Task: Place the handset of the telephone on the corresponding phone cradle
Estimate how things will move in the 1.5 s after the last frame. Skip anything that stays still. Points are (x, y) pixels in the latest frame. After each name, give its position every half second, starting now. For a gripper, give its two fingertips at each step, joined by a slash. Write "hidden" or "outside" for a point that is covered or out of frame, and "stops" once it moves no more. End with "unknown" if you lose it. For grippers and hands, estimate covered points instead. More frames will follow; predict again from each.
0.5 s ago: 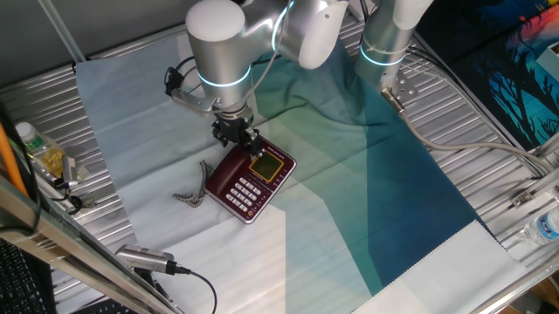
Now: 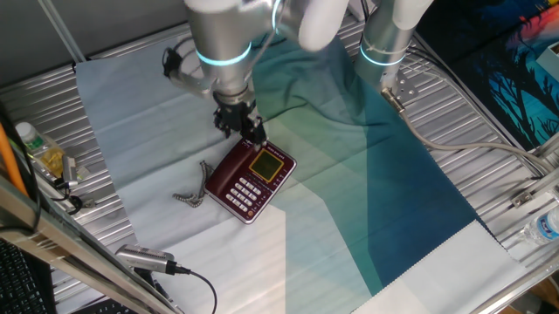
gripper: (258, 146)/(231, 135) (273, 155)/(245, 139) (278, 172)/(266, 162) (271, 172)/(270, 172)

